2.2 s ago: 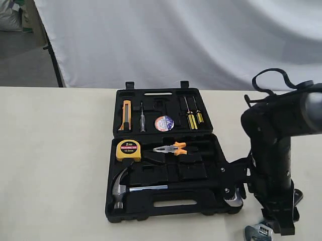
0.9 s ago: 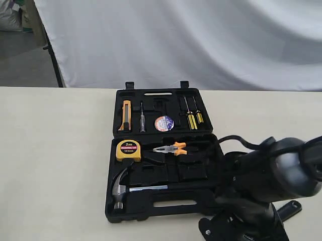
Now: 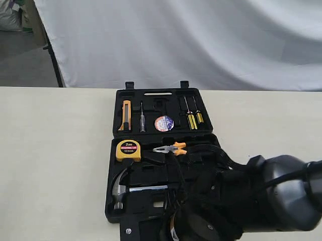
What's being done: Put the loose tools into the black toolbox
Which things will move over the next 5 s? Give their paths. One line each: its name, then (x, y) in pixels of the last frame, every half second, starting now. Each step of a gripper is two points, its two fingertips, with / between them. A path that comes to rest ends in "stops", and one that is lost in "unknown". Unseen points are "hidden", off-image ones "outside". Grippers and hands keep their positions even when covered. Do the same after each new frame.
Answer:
robot's right gripper: outside outside outside/(150, 225) outside/(143, 240) outside (128, 222)/(128, 222) outside outside/(127, 225) outside/(133, 230) outside outside

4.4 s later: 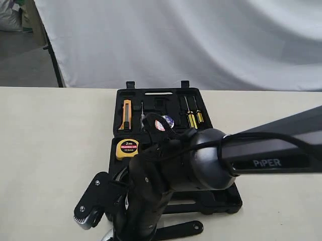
adjustable wrench with black handle: (152, 234) hidden hidden hidden (169, 206) (192, 181) (195, 165) (191, 156) (189, 154) (188, 155) (183, 160)
open black toolbox: (170, 155) (170, 155) (170, 155) (170, 154) (170, 154) (171, 149) stops
robot's right gripper: outside/(131, 235) outside outside outside/(146, 231) (157, 231)/(166, 199) (185, 185)/(196, 163) (165, 167)/(174, 148) (168, 156)/(168, 149) (161, 154)/(161, 147) (160, 158)/(160, 151) (161, 163)/(163, 133)

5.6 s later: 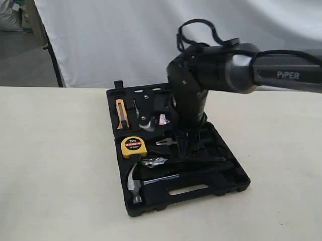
adjustable wrench with black handle: (182, 161) (182, 161) (182, 161) (182, 162) (182, 162) (182, 162) (182, 161) (182, 161) (182, 161) (183, 162) (189, 152)
robot's right gripper: (183, 143)/(184, 122) (176, 153)/(176, 153) (177, 152)/(182, 139) (179, 164)/(182, 148) (179, 162)/(181, 147) (179, 161)/(181, 145) (176, 162)/(179, 146) (170, 158)/(173, 143) (173, 173)/(176, 158) (175, 169)/(176, 162) (184, 157)/(184, 149)

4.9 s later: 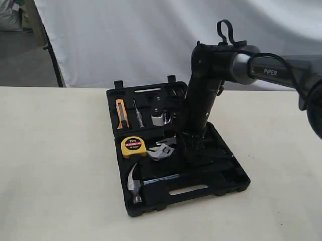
adjustable wrench with black handle: (189, 153) (186, 147) (186, 149) (186, 151) (187, 150) (184, 153) (185, 155) (189, 152) (193, 146) (196, 152) (196, 153)
open black toolbox: (171, 148) (171, 148) (171, 148) (171, 148) (171, 148) (171, 148) (172, 147) (174, 146) (175, 144) (179, 148) (180, 150)
robot's right gripper: (182, 158)/(183, 151) (181, 153)/(180, 144) (183, 153)/(180, 145) (184, 156)/(181, 147) (187, 157)/(184, 148) (182, 163)/(178, 154) (184, 162)/(181, 153) (190, 158)/(186, 149) (195, 151)/(191, 143) (195, 159)/(185, 136) (197, 144)/(189, 116)

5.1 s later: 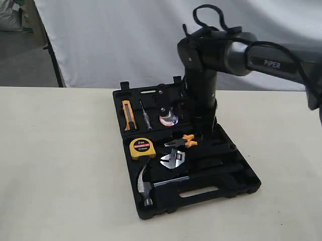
robot's right gripper: (202, 134)/(198, 117) (184, 139)/(184, 139) (184, 152)/(184, 152) (179, 137)/(179, 137) (185, 157)/(185, 157) (180, 150)/(180, 150) (182, 155)/(182, 155) (187, 155)/(187, 155) (179, 151)/(180, 151) (181, 161)/(181, 161) (179, 149)/(179, 149)

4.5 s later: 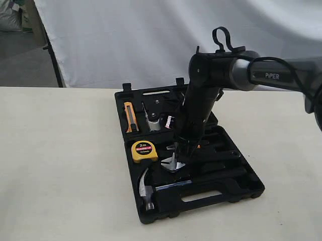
adjustable wrench with black handle: (199, 159) (199, 159) (199, 159) (199, 159) (199, 159) (198, 161) (196, 167) (193, 174) stops
open black toolbox: (182, 153) (182, 153) (182, 153) (182, 153) (182, 153) (182, 155) (181, 159) (180, 164) stops
robot's right gripper: (181, 161)/(181, 161) (179, 149)/(179, 149) (180, 158)/(180, 158) (186, 145)/(187, 145) (213, 126)/(213, 126) (210, 142)/(210, 142) (216, 155)/(216, 155) (209, 160)/(209, 160) (203, 173)/(203, 172) (221, 182)/(221, 182) (225, 179)/(225, 179)

